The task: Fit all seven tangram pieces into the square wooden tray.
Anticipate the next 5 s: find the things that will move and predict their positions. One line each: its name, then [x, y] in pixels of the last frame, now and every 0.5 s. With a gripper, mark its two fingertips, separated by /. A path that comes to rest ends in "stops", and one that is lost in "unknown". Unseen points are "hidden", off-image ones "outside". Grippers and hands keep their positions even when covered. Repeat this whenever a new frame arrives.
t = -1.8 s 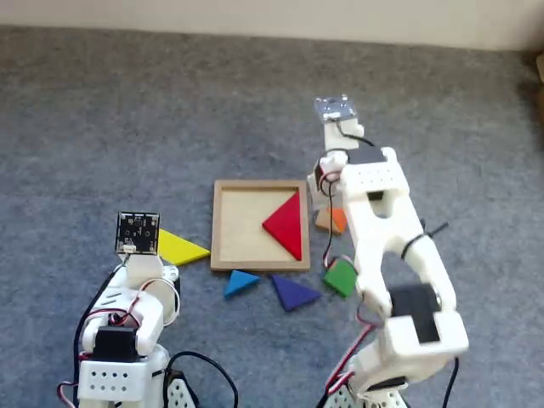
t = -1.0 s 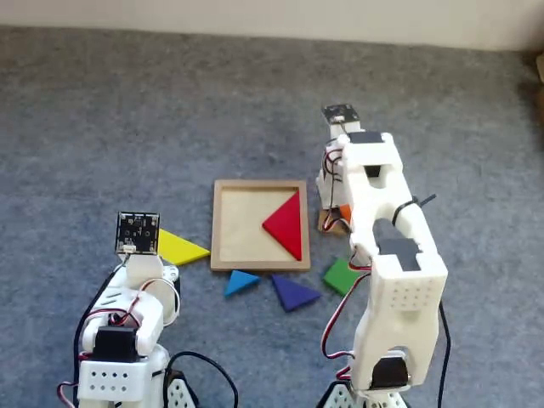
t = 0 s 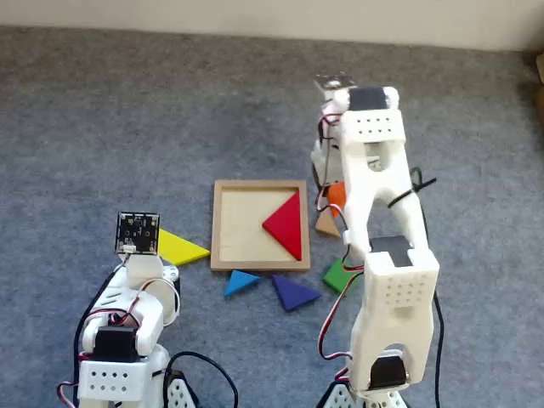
orange parallelogram: [341, 196] [317, 216] [293, 235] [278, 247] [275, 245] [269, 241] [274, 246] [274, 245] [274, 246] stops
right gripper: [327, 195]/[352, 191] [308, 219]/[327, 209] [288, 242]/[302, 227] [276, 257]/[287, 238] [275, 258]/[286, 238] [270, 254]/[283, 233] [260, 247]/[276, 232] [257, 254]/[273, 238] [259, 253]/[274, 237] [261, 249]/[276, 234] [268, 258]/[282, 244]

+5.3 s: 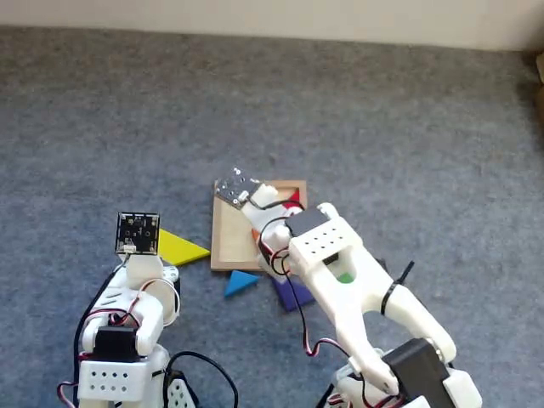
right gripper: [277, 273]/[290, 259] [284, 270]/[296, 258] [285, 264]/[296, 253] [268, 250]/[278, 241] [267, 260]/[276, 251] [276, 258]/[286, 249] [289, 283]/[299, 274] [286, 312]/[302, 290] [285, 314]/[302, 285] stops

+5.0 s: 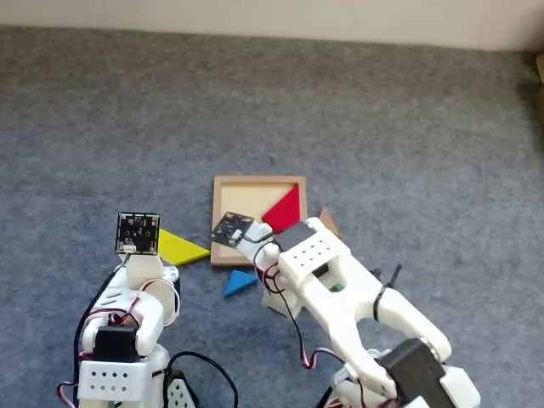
right gripper: [286, 311]/[302, 285] [275, 320]/[297, 289] [272, 322]/[295, 289] [271, 317]/[296, 287] [270, 309]/[296, 284] [272, 303]/[298, 282] [273, 303]/[298, 282] [275, 304]/[298, 283] [277, 307]/[299, 285] [280, 310]/[299, 286] [277, 306]/[296, 282]

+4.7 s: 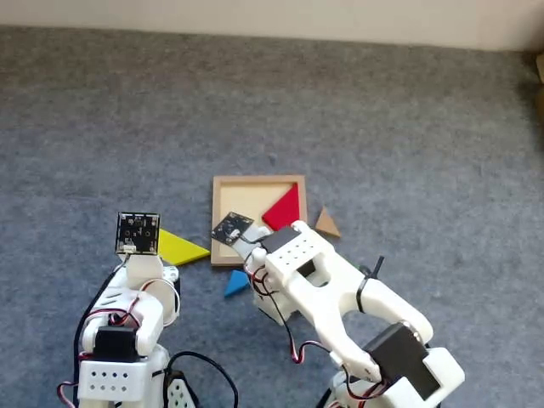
purple triangle: hidden [282, 281] hidden hidden hidden hidden [236, 241] stops
right gripper: [281, 314]/[300, 288] [274, 302]/[293, 277] [245, 267]/[265, 245] [225, 252]/[245, 233] [224, 254]/[244, 234] [225, 251]/[248, 230] [261, 249]/[284, 229] [303, 255]/[324, 242] [330, 251]/[343, 247] [335, 258]/[346, 256] [339, 266]/[349, 264]

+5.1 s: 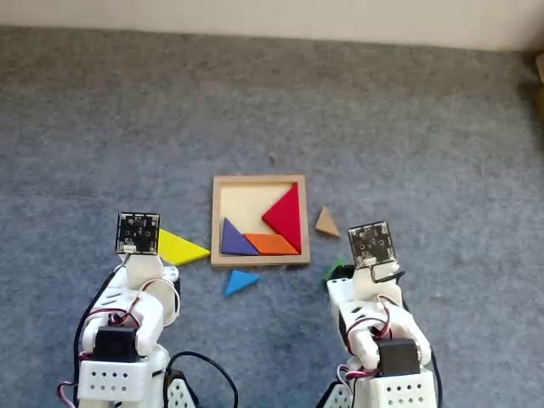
large yellow triangle: [171, 248] [171, 248] [171, 248] [171, 248] [171, 248] [171, 248] [170, 246] [166, 233] [166, 232] [166, 232] [164, 238]
left gripper: [143, 255]/[153, 255] [141, 257]/[151, 257] [117, 236]/[128, 238] [116, 235]/[126, 238] [129, 235]/[140, 249] [143, 234]/[155, 261] [154, 231]/[166, 268] [148, 217]/[160, 257] [140, 219]/[163, 257] [135, 202]/[170, 219] [122, 211]/[157, 222]

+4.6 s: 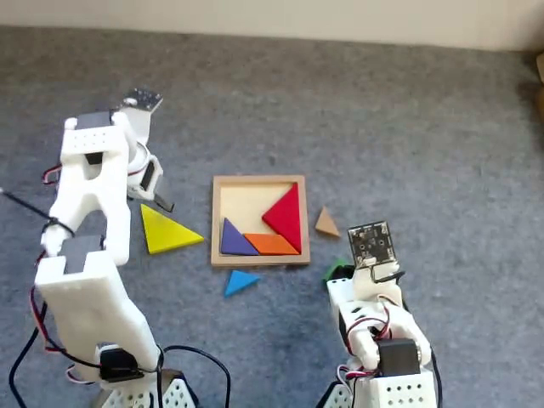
large yellow triangle: [166, 232] [163, 239] [161, 247] [160, 253] [161, 257] [161, 258] [161, 258] [161, 260] [162, 262] [165, 261] [163, 267]
left gripper: [134, 197]/[172, 210] [119, 214]/[153, 226] [105, 231]/[134, 241] [112, 239]/[140, 256] [133, 242]/[162, 270] [145, 247]/[175, 277] [152, 250]/[182, 280] [154, 252]/[183, 280] [155, 253]/[183, 279] [157, 251]/[177, 274] [155, 256]/[179, 281]

